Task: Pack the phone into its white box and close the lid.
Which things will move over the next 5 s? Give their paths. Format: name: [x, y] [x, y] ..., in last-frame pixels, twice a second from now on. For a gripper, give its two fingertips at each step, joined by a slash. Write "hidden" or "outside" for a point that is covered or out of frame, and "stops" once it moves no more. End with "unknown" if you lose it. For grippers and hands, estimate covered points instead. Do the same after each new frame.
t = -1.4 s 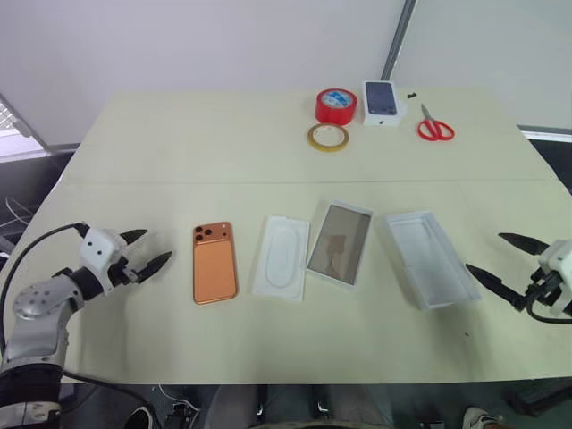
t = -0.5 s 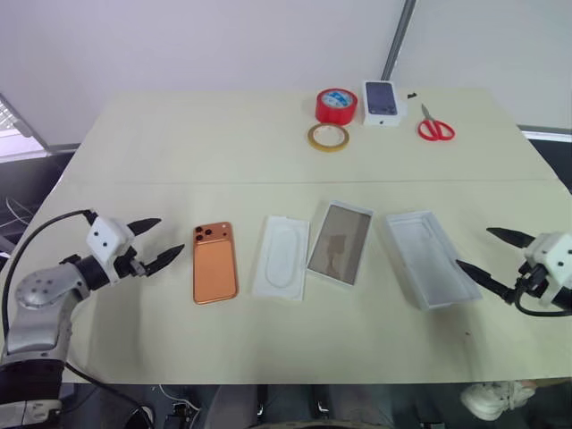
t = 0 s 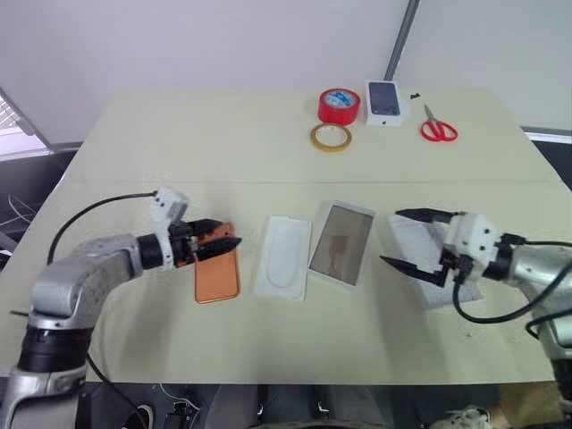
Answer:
white molded insert tray: [283, 257] [285, 257] [286, 257] [287, 251] [279, 236] [282, 226] [295, 219] [310, 220] [316, 231] [314, 237] [314, 238]
white box base with brown interior: [341, 244] [341, 244] [341, 244] [341, 244] [340, 244] [332, 240] [322, 240] stops
left gripper: [223, 223]/[242, 240] [239, 234]/[252, 244] [254, 245]/[262, 249] [267, 248]/[270, 248] [259, 237]/[262, 236] [262, 227]/[264, 226] [274, 221]/[277, 220] [288, 222]/[290, 221] [298, 226]/[306, 222] [252, 223]/[266, 233] [226, 212]/[243, 232]
right gripper: [395, 212]/[379, 256] [384, 213]/[369, 257] [372, 214]/[359, 259] [362, 216]/[349, 261] [331, 253]/[327, 297] [321, 270]/[318, 284] [311, 268]/[312, 290] [349, 245]/[344, 277] [376, 220]/[364, 255] [335, 221]/[329, 236] [315, 237]/[314, 240]

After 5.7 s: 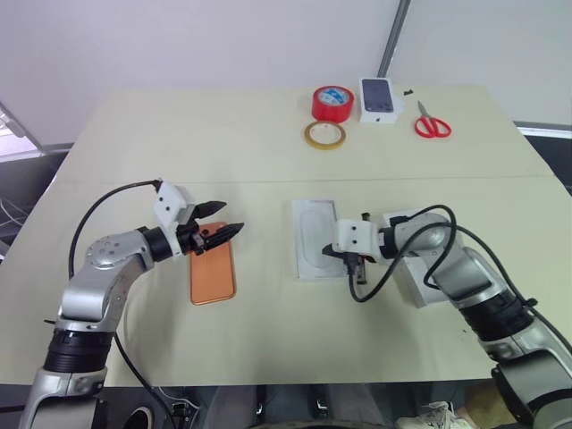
orange phone: [211, 263] [210, 263] [208, 264] [208, 264] [215, 259] [214, 256] [214, 255] [212, 248] [224, 240] [237, 231] [246, 218]
left gripper: [227, 204]/[245, 223] [216, 216]/[228, 223] [203, 235]/[210, 227] [192, 262]/[203, 255] [207, 259]/[223, 252] [217, 258]/[232, 252] [214, 261]/[221, 258] [214, 255]/[219, 252] [226, 246]/[232, 242] [239, 236]/[244, 233] [248, 223]/[254, 219]
right gripper: [323, 249]/[322, 252] [305, 228]/[304, 231] [280, 215]/[279, 218] [248, 248]/[247, 251] [237, 255]/[236, 257] [236, 255]/[235, 258] [237, 253]/[236, 256] [251, 245]/[250, 251] [283, 255]/[282, 267] [314, 266]/[313, 283] [311, 274]/[311, 278]

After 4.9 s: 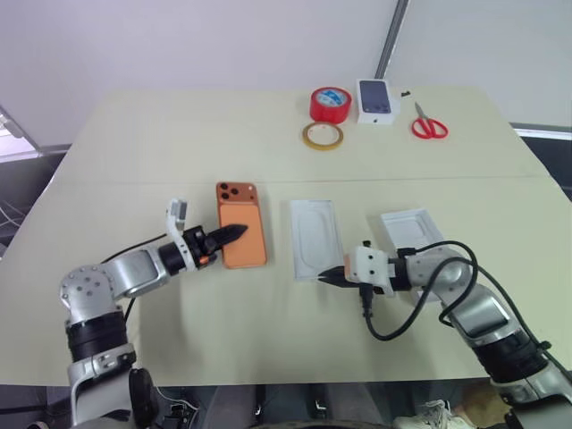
orange phone: [241, 224] [266, 208] [277, 229] [286, 235] [286, 238] [296, 240] [344, 258] [374, 261] stops
white molded insert tray: [316, 239] [289, 238] [286, 238] [287, 238] [287, 238] [296, 240] [344, 258] [374, 261] stops
white box base with brown interior: [316, 240] [289, 240] [286, 240] [287, 240] [287, 240] [296, 242] [344, 259] [374, 263] stops
white box lid with orange phone picture: [426, 256] [426, 256] [426, 256] [426, 256] [426, 256] [429, 257] [436, 260] [443, 259] [449, 258] [465, 256] [470, 255]
left gripper: [243, 230]/[248, 226] [268, 211]/[274, 208] [278, 230]/[286, 226] [272, 230]/[284, 223] [235, 217]/[242, 212] [271, 239]/[272, 241] [316, 260]/[318, 262] [344, 259]/[346, 260] [326, 243]/[328, 244] [299, 213]/[301, 217] [259, 207]/[273, 238]
right gripper: [318, 274]/[317, 279] [308, 260]/[304, 273] [342, 232]/[334, 263] [332, 222]/[323, 257] [327, 226]/[323, 238] [321, 236]/[320, 237] [369, 255]/[368, 258] [399, 262]/[399, 265] [401, 256]/[400, 258] [413, 245]/[410, 250] [445, 228]/[417, 255]

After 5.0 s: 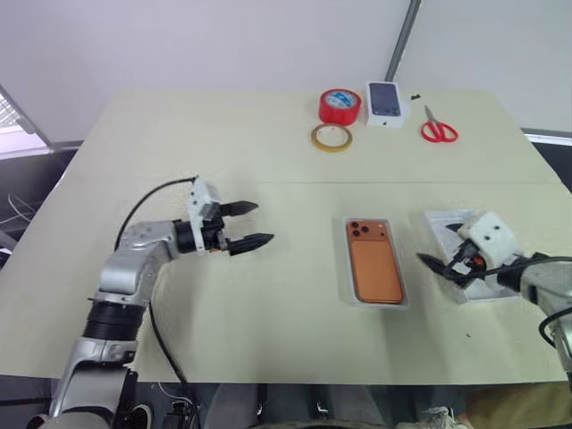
white box lid with orange phone picture: [470, 256] [467, 254] [468, 254] [468, 254] [461, 244] [430, 216] [372, 225] [336, 236] [329, 251] [341, 248] [364, 253]
left gripper: [259, 206]/[274, 236] [250, 220]/[258, 261] [258, 234]/[263, 278] [263, 242]/[269, 287] [267, 239]/[275, 282] [267, 230]/[276, 272] [265, 220]/[277, 260] [275, 220]/[287, 254] [306, 244]/[310, 255] [329, 252]/[331, 254] [347, 250]/[349, 252]
right gripper: [445, 226]/[416, 254] [441, 253]/[419, 267] [440, 261]/[417, 269] [440, 264]/[421, 266] [438, 252]/[433, 251] [411, 225]/[405, 224] [363, 235]/[357, 232] [332, 247]/[327, 243] [327, 259]/[321, 255] [357, 245]/[348, 236] [422, 221]/[418, 213]

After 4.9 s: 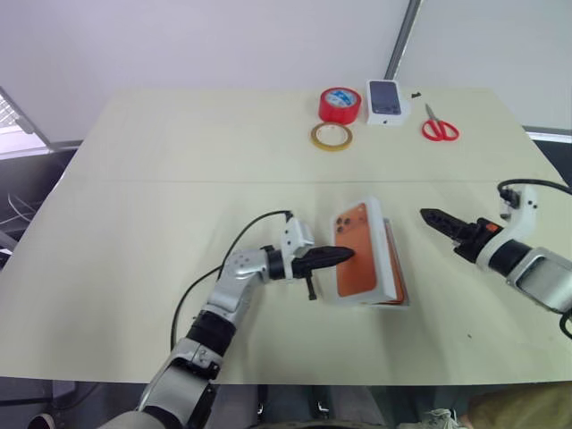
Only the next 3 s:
white box lid with orange phone picture: [363, 252] [370, 259] [373, 259] stops
left gripper: [353, 251]/[355, 253] [323, 246]/[324, 248] [336, 255]/[337, 257] [343, 255]/[345, 256] [341, 251]/[343, 253] [338, 245]/[339, 247] [364, 238]/[364, 240]
right gripper: [425, 219]/[420, 210] [410, 230]/[407, 226] [399, 236]/[397, 233] [399, 238]/[397, 236] [403, 236]/[402, 233] [411, 231]/[410, 229] [381, 265]/[379, 267]

